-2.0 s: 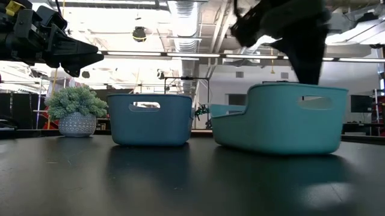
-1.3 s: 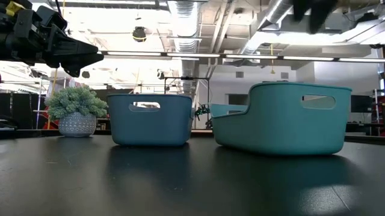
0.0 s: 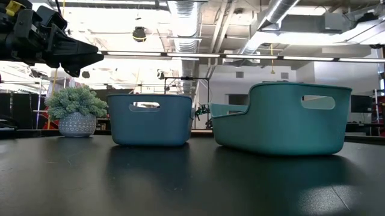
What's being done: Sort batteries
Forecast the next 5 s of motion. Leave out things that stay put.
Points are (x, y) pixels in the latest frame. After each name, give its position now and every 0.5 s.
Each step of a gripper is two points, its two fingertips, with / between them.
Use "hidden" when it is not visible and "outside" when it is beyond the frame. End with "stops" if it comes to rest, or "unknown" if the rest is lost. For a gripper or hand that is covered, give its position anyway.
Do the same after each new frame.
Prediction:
cylindrical battery: hidden hidden hidden hidden hidden hidden hidden hidden (197, 42) (174, 68) hidden
robot's right gripper: outside outside outside outside outside outside outside (289, 6)/(301, 32) (185, 30)/(197, 47) (152, 77)/(168, 86) (161, 113)/(178, 116)

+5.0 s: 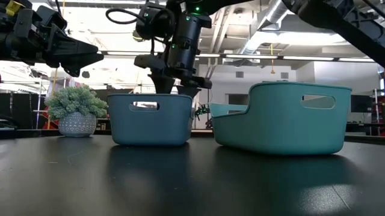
teal plastic bin: (281, 119) (281, 119) (281, 119) (281, 119) (281, 119) (281, 119) (259, 120) (241, 122) stops
robot's right gripper: (161, 113)/(178, 116) (160, 113)/(181, 117) (175, 75)/(196, 82) (232, 37)/(254, 42) (376, 35)/outside outside (278, 127)/(320, 134) (245, 126)/(281, 132) (296, 103)/(335, 109) outside outside

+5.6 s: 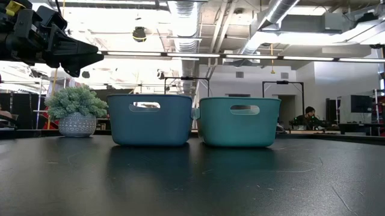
robot's right gripper: outside outside outside outside outside outside outside outside outside (241, 14)/(252, 42) (140, 34)/(153, 53)

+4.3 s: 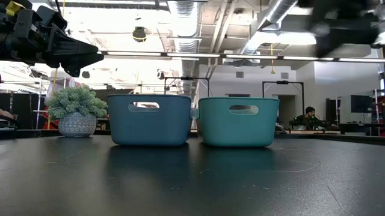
robot's right gripper: (311, 35)/(322, 61) (171, 14)/(182, 37) (138, 86)/(154, 94) (153, 125)/(169, 128) (148, 120)/(165, 125) (143, 118)/(167, 127) (189, 99)/(209, 106) (224, 14)/(224, 32) (269, 25)/(257, 48) (294, 15)/(275, 45) (313, 16)/(292, 45)

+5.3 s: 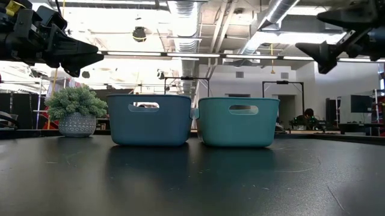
robot's right gripper: (318, 16)/(296, 44) (336, 30)/(308, 61) (337, 35)/(307, 59) stops

